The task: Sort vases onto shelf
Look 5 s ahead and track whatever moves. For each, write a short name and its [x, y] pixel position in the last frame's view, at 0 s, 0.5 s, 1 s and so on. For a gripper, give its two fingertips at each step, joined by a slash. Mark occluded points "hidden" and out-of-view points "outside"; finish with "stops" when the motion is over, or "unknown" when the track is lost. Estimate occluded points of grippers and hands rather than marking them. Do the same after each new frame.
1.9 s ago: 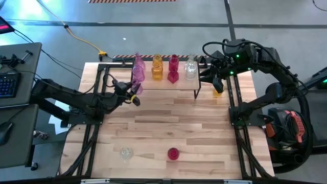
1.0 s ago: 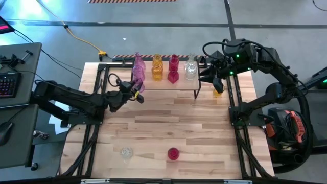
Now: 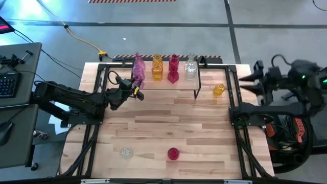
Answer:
robot's right gripper: [237, 85]/[237, 80] [237, 100]/[236, 95] [225, 103]/[223, 99] [216, 104]/[215, 101] [210, 103]/[210, 100] stops

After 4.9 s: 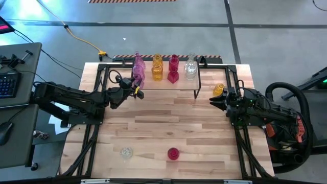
robot's left gripper: [139, 77]/[142, 79] [139, 76]/[143, 79] [138, 76]/[142, 79] [138, 75]/[143, 78] [138, 75]/[143, 79] [138, 75]/[143, 79] [137, 74]/[143, 79] [135, 72]/[142, 77] [134, 71]/[140, 78] [131, 87]/[133, 96] [128, 92]/[128, 101]

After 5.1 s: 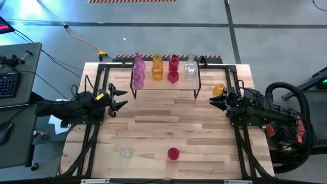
robot's right gripper: [210, 102]/[209, 100] [210, 102]/[209, 100] [210, 102]/[209, 100] [209, 102]/[209, 99] [212, 89]/[213, 87] [220, 81]/[223, 79] [220, 81]/[224, 81] [220, 83]/[224, 83] [220, 87]/[223, 87] [224, 85]/[227, 85] [221, 87]/[225, 87]

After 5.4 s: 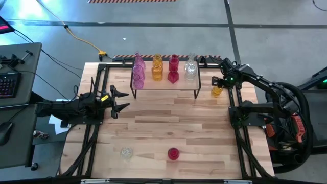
small amber glass vase: [217, 90] [218, 90] [221, 91] [221, 89] [215, 92] [208, 98] [199, 100] [187, 97] [179, 96] [170, 102] [167, 109]
robot's right gripper: [219, 87]/[223, 88] [223, 89]/[223, 89] [227, 89]/[228, 89] [225, 87]/[225, 87] [225, 89]/[225, 89] [216, 98]/[216, 98] [203, 94]/[203, 94] [190, 90]/[190, 90] [183, 90]/[183, 89] [175, 98]/[175, 98] [171, 103]/[171, 103]

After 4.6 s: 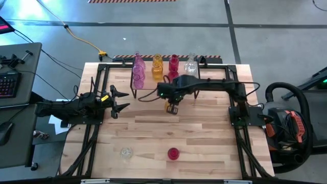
small amber glass vase: [169, 105] [167, 110] [166, 112] stops
robot's right gripper: [173, 100]/[173, 100] [171, 104]/[171, 103] [168, 107]/[169, 106] [168, 109]/[168, 108] [167, 111]/[169, 107] [167, 110]/[170, 102] [169, 105]/[173, 97] [188, 85]/[194, 77] [204, 91]/[207, 84] [205, 96]/[208, 89] [205, 97]/[208, 90]

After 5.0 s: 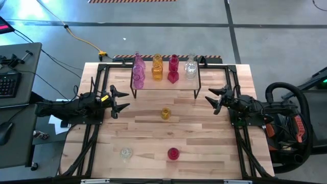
robot's left gripper: [129, 95]/[130, 104] [129, 95]/[130, 104] [129, 95]/[130, 103] [130, 96]/[130, 103] [127, 87]/[128, 96] [147, 84]/[148, 94] [161, 90]/[161, 100] [166, 100]/[165, 109] [166, 107]/[164, 116] [166, 112]/[164, 120] [166, 112]/[164, 120]

